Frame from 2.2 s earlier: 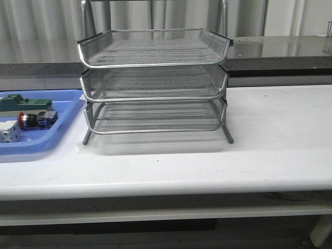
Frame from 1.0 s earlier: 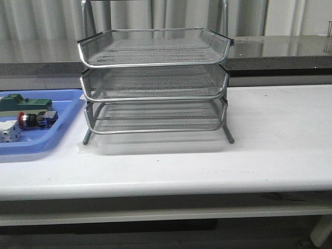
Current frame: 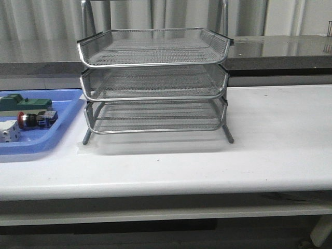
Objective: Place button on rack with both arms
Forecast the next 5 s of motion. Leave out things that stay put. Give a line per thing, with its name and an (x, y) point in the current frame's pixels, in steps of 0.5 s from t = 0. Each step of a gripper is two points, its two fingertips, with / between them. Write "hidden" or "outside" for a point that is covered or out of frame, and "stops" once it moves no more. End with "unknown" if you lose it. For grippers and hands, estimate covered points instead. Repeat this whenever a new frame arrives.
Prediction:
silver mesh tray: (154, 82) (154, 82) (154, 82) (154, 82) (154, 82) (154, 82) (154, 82) (154, 82) (152, 84) (151, 91) (149, 97)
robot's right gripper: outside outside (268, 67)/(293, 90) (218, 78)/(234, 101) (199, 98)/(213, 120) (192, 82)/(205, 104) (190, 92)/(199, 107) (189, 92)/(196, 103) (189, 97)/(194, 108) (188, 116)/(193, 126) (196, 134)/(201, 147)

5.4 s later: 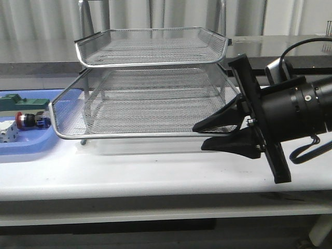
robot's right gripper: (195, 136)/(202, 151) (186, 129)/(200, 158) (206, 134)/(228, 159) (286, 118)/(316, 131) outside outside outside outside stops

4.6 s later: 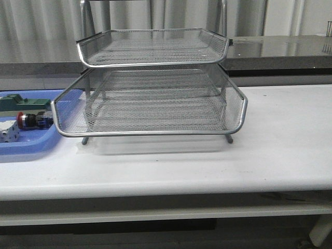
red push button switch: (37, 120) (37, 120) (37, 120) (37, 120) (37, 120) (37, 120) (37, 120) (37, 120) (34, 117) (30, 110) hidden
robot's left gripper: outside outside outside outside outside/(16, 60) (23, 72)/(36, 86) (28, 96)/(40, 111) (34, 110)/(44, 125) (36, 116)/(44, 128) (32, 113)/(36, 120) (14, 58)/(19, 65)

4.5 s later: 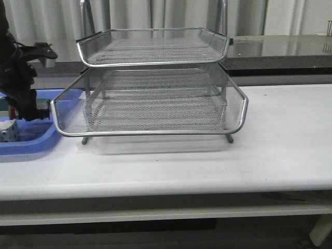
red push button switch: (30, 110) hidden hidden hidden hidden (145, 79) (146, 91) (148, 105) stops
robot's left gripper: (32, 113)/(36, 120) (14, 58)/(19, 65) outside outside (143, 10)/(147, 15) (151, 74)/(154, 80) (151, 87)/(154, 95) (150, 86)/(154, 97) (147, 44)/(157, 52) outside outside

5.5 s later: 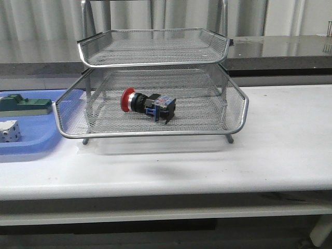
red push button switch: (148, 105) (148, 105) (148, 105) (148, 105) (148, 105) (148, 105) (148, 105) (148, 105) (148, 104) (147, 96) (150, 88)
silver mesh tray: (151, 102) (151, 102) (151, 102) (151, 102) (151, 102) (151, 102) (151, 102) (151, 102) (151, 101) (152, 94) (153, 88)
robot's right gripper: outside outside outside outside outside outside outside (234, 149)/(234, 149) (181, 157)/(181, 157) (163, 141)/(163, 141) (145, 124)/(145, 124)

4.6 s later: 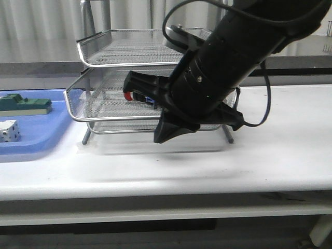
red push button switch: (147, 94) (150, 86) (153, 82) stops
silver mesh tray: (153, 92) (153, 86) (154, 83) stops
robot's right gripper: (158, 138)/(158, 138) (147, 119)/(147, 119) (158, 114)/(158, 114) (167, 95)/(167, 95) (222, 34)/(222, 34) outside outside outside outside outside outside

